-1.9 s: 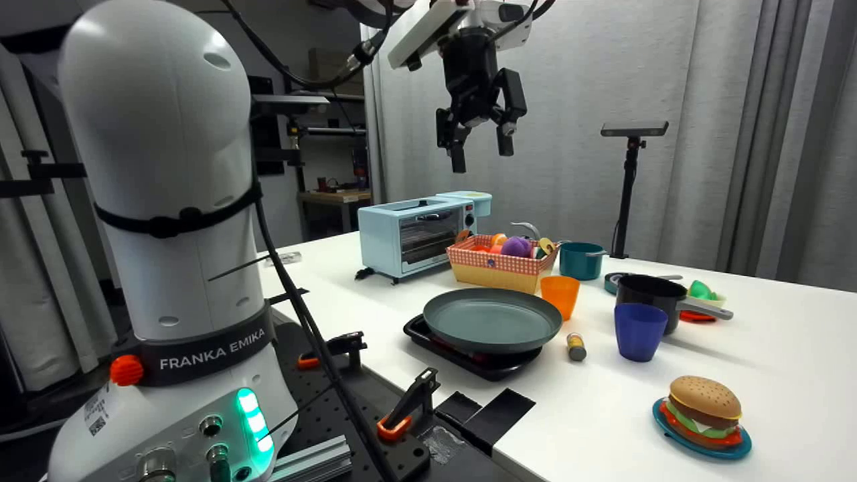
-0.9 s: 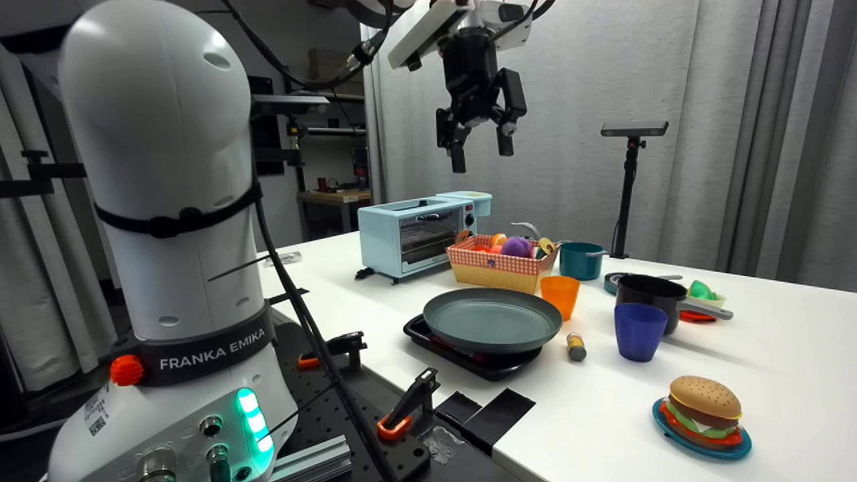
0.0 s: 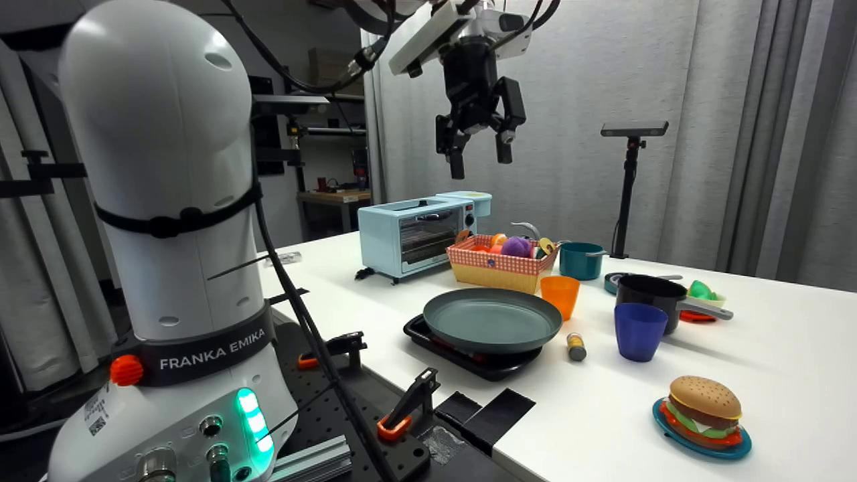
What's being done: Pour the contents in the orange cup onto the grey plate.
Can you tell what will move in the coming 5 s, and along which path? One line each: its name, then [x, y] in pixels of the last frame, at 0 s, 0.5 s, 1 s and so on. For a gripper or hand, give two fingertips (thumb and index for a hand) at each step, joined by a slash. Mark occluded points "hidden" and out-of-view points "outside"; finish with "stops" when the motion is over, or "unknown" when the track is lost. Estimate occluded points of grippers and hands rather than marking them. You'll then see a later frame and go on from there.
human hand: outside outside [29, 179]/[64, 183] [49, 199]/[83, 206] [68, 220]/[103, 228] [78, 233]/[114, 244] [52, 222]/[94, 231] [26, 211]/[75, 219] [22, 211]/[77, 217] [48, 226]/[102, 231] [61, 242]/[111, 246]
gripper: [507, 161]/[463, 178] [505, 188]/[462, 199] [504, 208]/[464, 215] [514, 218]/[475, 223] [522, 231]/[485, 233] [529, 241]/[492, 243] [531, 243]/[494, 245] [531, 243]/[494, 245] [532, 244]/[495, 246] [545, 253]/[509, 253] [546, 260]/[510, 260]

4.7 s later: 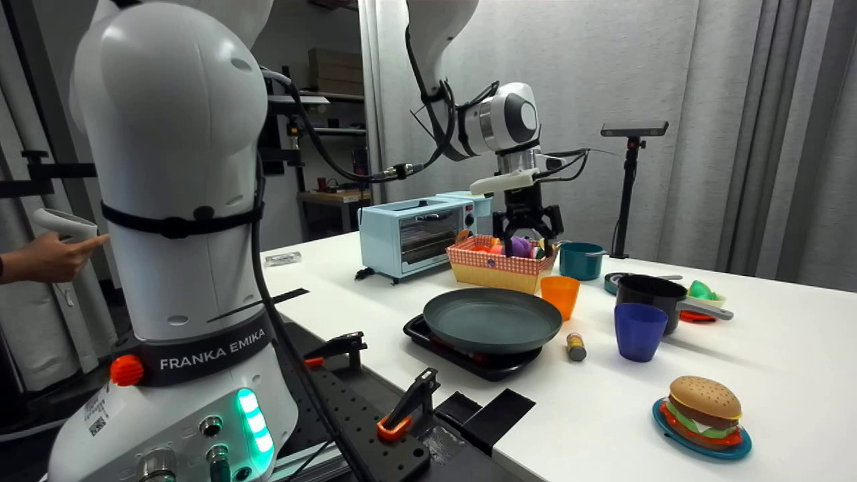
human hand: [58, 233]/[108, 237] [64, 249]/[113, 255] [51, 245]/[105, 248] [37, 239]/[95, 239] [24, 236]/[86, 235] [20, 242]/[82, 241] [32, 243]/[92, 243] [48, 238]/[105, 239] [64, 253]/[113, 255] [70, 266]/[117, 268] [77, 278]/[121, 282]
gripper: [548, 256]/[512, 257] [542, 263]/[508, 263] [542, 265]/[509, 265] [542, 265]/[512, 264] [543, 266]/[512, 266] [561, 274]/[529, 274] [580, 287]/[545, 286] [573, 282]/[539, 282] [564, 277]/[531, 277] [555, 279]/[523, 279] [554, 279]/[521, 279]

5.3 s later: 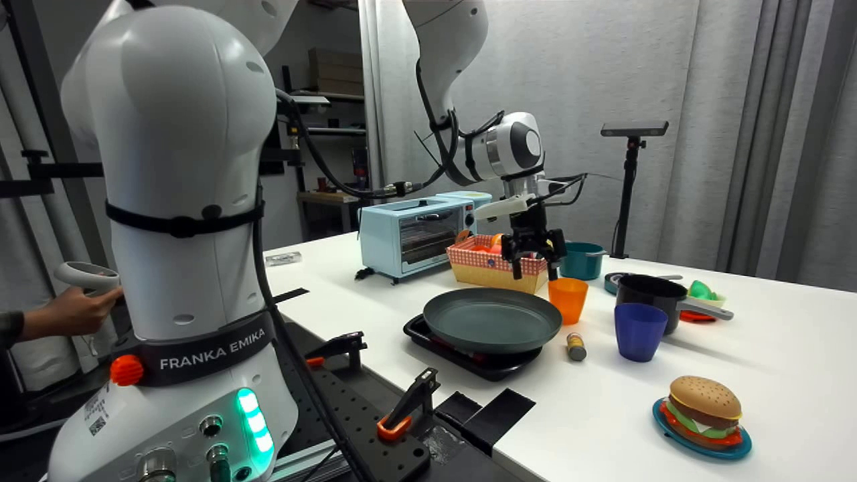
orange cup: [566, 300] [566, 300] [566, 300] [566, 300] [565, 300] [563, 300] [563, 298] [558, 287] [551, 272] [537, 266] [516, 270]
human hand: [80, 285]/[123, 289] [74, 276]/[120, 278] [56, 253]/[107, 254] [31, 223]/[88, 224] [30, 213]/[85, 216] [42, 213]/[89, 219] [24, 193]/[63, 203] outside outside outside outside
gripper: [553, 279]/[520, 279] [552, 279]/[519, 279] [553, 279]/[520, 279] [552, 279]/[520, 279] [559, 289]/[526, 288] [555, 297]/[538, 297] [551, 296]/[550, 296] [555, 289]/[553, 289] [540, 273]/[538, 273] [528, 267]/[526, 268] [506, 273]/[504, 273]

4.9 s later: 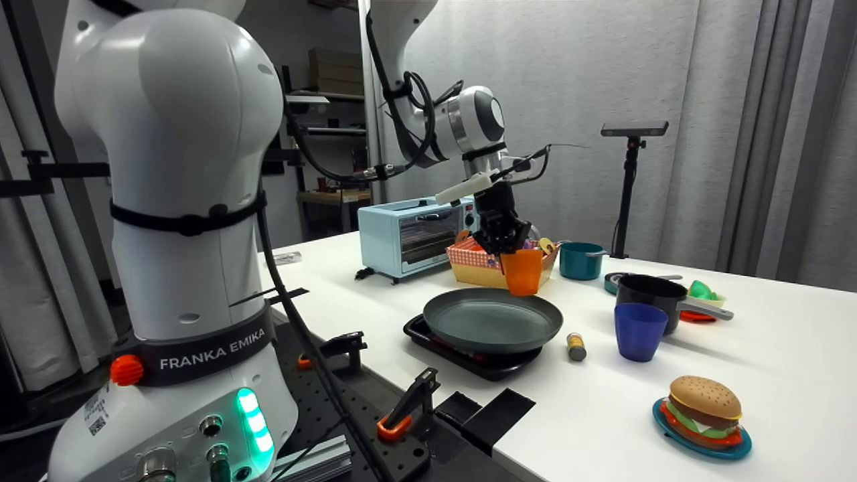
orange cup: [521, 272] [501, 265] [481, 257] [466, 256] [471, 239] [487, 220] [482, 219] [472, 221] [464, 221] [466, 208] [471, 184]
human hand: outside outside outside outside outside outside outside outside [0, 292]/[5, 311] [0, 291]/[6, 311] [5, 274]/[16, 304]
gripper: [511, 273]/[509, 273] [498, 264]/[496, 264] [476, 255]/[474, 255] [453, 255]/[452, 254] [459, 235]/[457, 234] [474, 216]/[472, 215] [471, 210]/[469, 210] [462, 208]/[460, 207] [446, 228]/[444, 228] [451, 213]/[449, 213] [456, 183]/[454, 183]

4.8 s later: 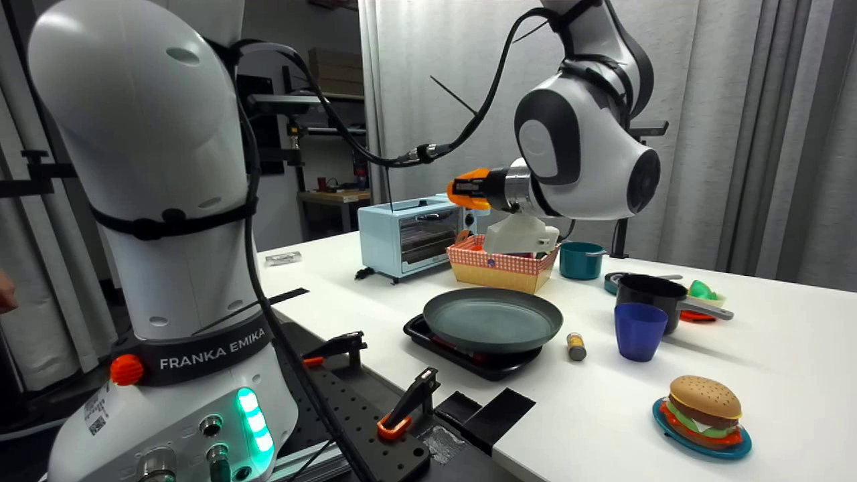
orange cup: [471, 190] [471, 174] [469, 160] [471, 142] [473, 134] [475, 133] [484, 141] [500, 165] [514, 187] [527, 205] [528, 223]
yellow toy fry: hidden hidden hidden [497, 190] [502, 271] [505, 320] stops
human hand: [4, 274]/[15, 304] [5, 273]/[17, 304] [4, 274]/[15, 304] [2, 281]/[10, 306] [1, 290]/[8, 311] [3, 288]/[13, 311] [4, 291]/[15, 316] [3, 304]/[14, 324] outside outside outside
gripper: [454, 193]/[452, 193] [454, 177]/[452, 177] [450, 161]/[448, 161] [452, 141]/[450, 141] [456, 134]/[454, 134] [457, 132]/[456, 131] [466, 136]/[464, 136] [483, 167]/[481, 167] [496, 186]/[494, 186] [510, 202]/[508, 202] [513, 220]/[510, 219]

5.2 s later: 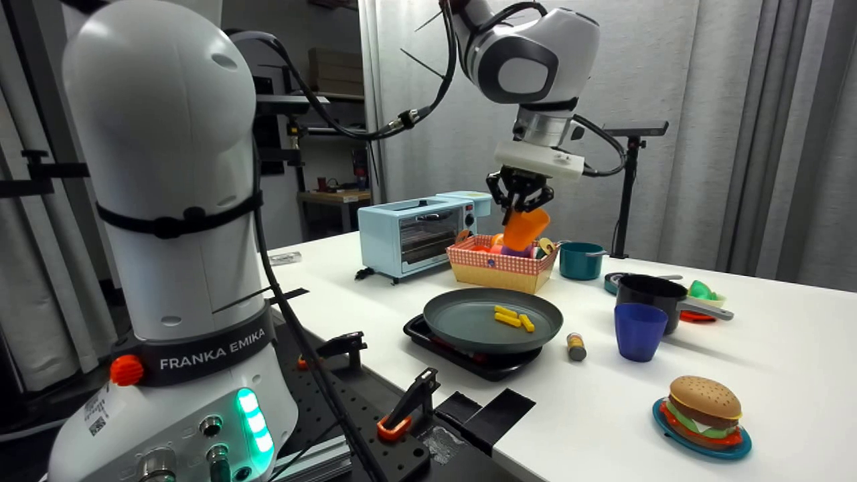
orange cup: [525, 229] [525, 233] [532, 241] [537, 250] [543, 264] [549, 276] [550, 282] [549, 286] [550, 290] stops
human hand: outside [2, 124]/[27, 127] [11, 139]/[55, 147] [27, 163]/[72, 174] [33, 180]/[78, 189] [31, 192]/[77, 198] [31, 199]/[77, 204] [32, 202]/[79, 207] [32, 204]/[80, 210] [32, 204]/[92, 204] [26, 200]/[88, 199]
gripper: [508, 225]/[506, 225] [510, 230]/[508, 230] [516, 240]/[513, 240] [524, 248]/[521, 248] [529, 264]/[527, 264] [536, 275]/[533, 275] [536, 282]/[534, 282] [535, 284]/[533, 284] [537, 288]/[535, 287] [540, 287]/[531, 286] [552, 288]/[523, 284]

